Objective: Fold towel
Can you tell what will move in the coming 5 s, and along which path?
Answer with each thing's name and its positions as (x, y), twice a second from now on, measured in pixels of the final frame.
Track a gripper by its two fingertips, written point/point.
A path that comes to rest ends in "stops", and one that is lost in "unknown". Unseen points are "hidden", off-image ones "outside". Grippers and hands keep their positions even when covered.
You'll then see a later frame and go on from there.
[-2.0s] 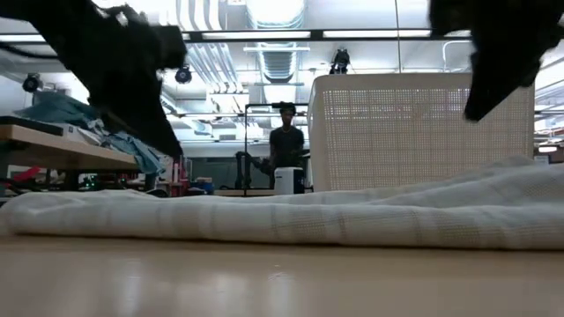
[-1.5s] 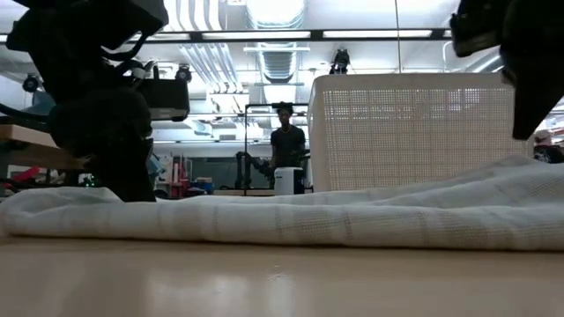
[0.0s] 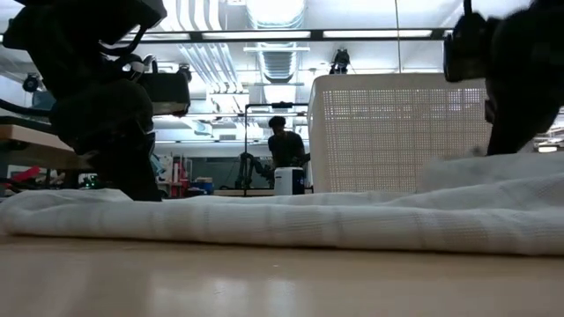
white and beige plaid towel: (330, 214) (350, 204) (370, 194) (372, 203) (370, 213) stops
robot's left gripper: (165, 214)/(165, 214) (140, 221)/(140, 222) (126, 204)/(126, 204) (127, 195)/(127, 195) (133, 193)/(133, 193) (212, 112)/(212, 112) (278, 64)/(278, 64) (273, 182)/(273, 182) (266, 196)/(266, 196) (273, 192)/(273, 192) (288, 176)/(287, 176)
robot's right gripper: (492, 173)/(491, 174) (529, 86)/(529, 86) outside outside outside outside outside outside outside outside outside

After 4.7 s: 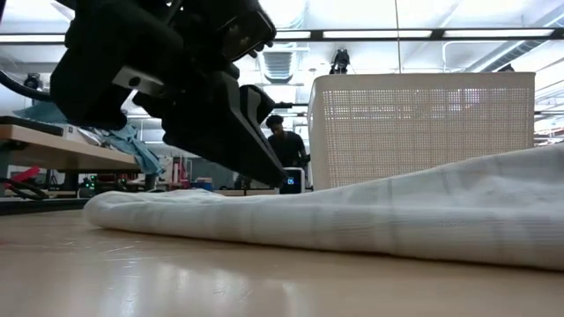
white and beige plaid towel: (370, 214) (367, 216) (363, 217) (357, 217) (300, 213) stops
white perforated basket: (422, 141) (422, 141) (422, 141) (422, 141) (422, 141) (422, 141) (422, 141) (419, 140) (402, 138) stops
robot's left gripper: (276, 188)/(276, 188) (291, 174)/(291, 174) (224, 248)/(224, 248) (196, 255)/(196, 255) (178, 182)/(178, 182) (142, 159)/(142, 159) (155, 139)/(155, 139) (167, 183)/(167, 182) (172, 190)/(165, 191) (153, 212)/(145, 213) (138, 212)/(135, 212)
robot's right gripper: outside outside outside outside (491, 45)/(502, 90) (467, 124)/(500, 154) (413, 108)/(434, 120) (397, 124)/(407, 131) (398, 129)/(395, 132) (413, 132)/(408, 138) (407, 195)/(399, 186)

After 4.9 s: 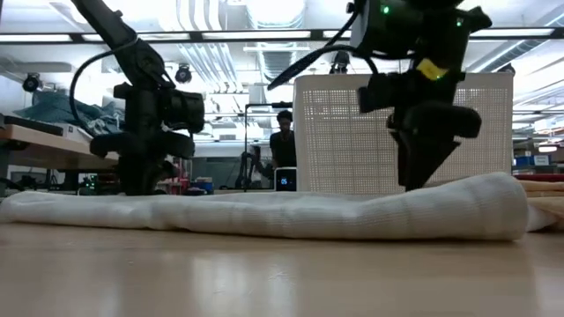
white and beige plaid towel: (298, 213) (304, 214) (297, 192) (291, 169) (286, 150) (282, 137) (282, 166) (282, 195) (282, 206) (282, 216) (282, 220)
robot's left gripper: (146, 211)/(141, 211) (138, 212)/(138, 212) (130, 165)/(130, 165) (91, 121)/(91, 121) (97, 66)/(97, 66) outside outside outside outside outside outside
robot's right gripper: (409, 188)/(402, 179) (406, 216)/(398, 208) (417, 162)/(417, 162) (454, 97)/(454, 97) (484, 47)/(484, 47) outside outside outside (469, 166)/(469, 166) (443, 183)/(432, 181) (469, 155)/(448, 151)

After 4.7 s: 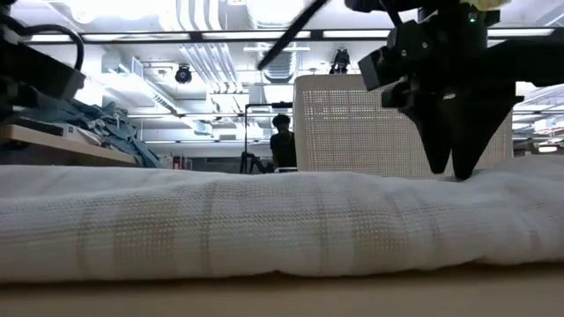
white and beige plaid towel: (282, 220) (282, 220) (282, 220) (286, 229) (295, 236) (313, 203) (308, 180) (282, 176) (259, 180) (220, 185) (184, 182)
robot's left gripper: outside (107, 97)/(95, 79) (232, 185)/(227, 185) (176, 256)/(166, 263) (185, 254)/(174, 261) (209, 235)/(203, 242) (192, 173)/(187, 176) (109, 111)/(99, 108) outside outside outside
robot's right gripper: (457, 180)/(437, 176) (485, 129)/(470, 136) outside (553, 176)/outside (414, 174)/(452, 252) (400, 140)/(410, 166) (414, 92)/(414, 93) (416, 19)/(417, 20) (347, 52)/(348, 52) (239, 63)/(239, 63) (125, 80)/(150, 98)

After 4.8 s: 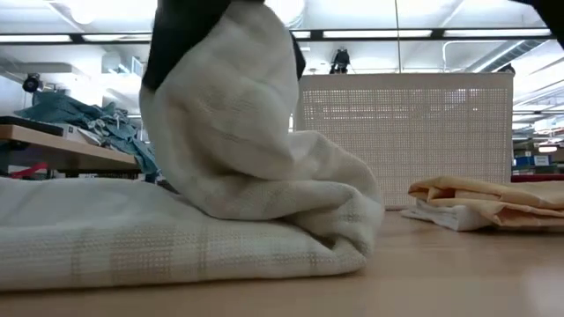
white and beige plaid towel: (194, 185) (169, 177) (154, 175) (156, 189) (159, 199) (159, 195) (159, 195) (159, 195) (159, 194) (135, 191) (106, 187)
robot's left gripper: outside outside outside outside outside outside outside (2, 113)/(15, 78) (27, 190)/(51, 161) (92, 128)/(93, 126) (41, 77)/(41, 76)
robot's right gripper: (164, 92)/(168, 95) outside/(66, 38) (150, 15)/(187, 46) (21, 77)/(43, 90) outside (116, 107)/(116, 107) (245, 120)/(245, 120) (330, 110)/(330, 110) (347, 53)/(347, 53) (351, 67)/(351, 67) (334, 71)/(334, 71)

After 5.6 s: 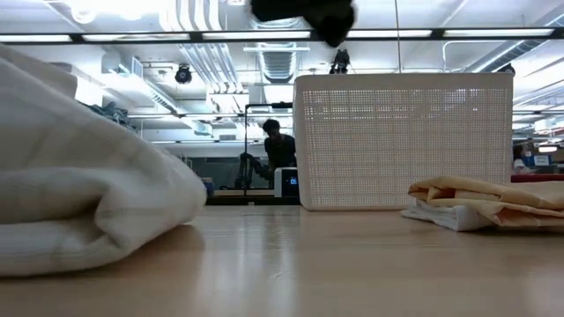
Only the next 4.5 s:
white and beige plaid towel: (70, 183) (63, 185) (51, 195) (59, 207) (83, 198) (88, 195) (88, 195) (88, 196) (88, 198) (90, 201)
robot's right gripper: (268, 25)/(268, 25) (77, 99)/(77, 99) (66, 260)/(66, 260) (107, 253)/(107, 253) (224, 219)/(224, 219) (205, 117)/(205, 117) outside/(44, 1) outside/(51, 66) outside/(32, 131) (33, 136)/(38, 136)

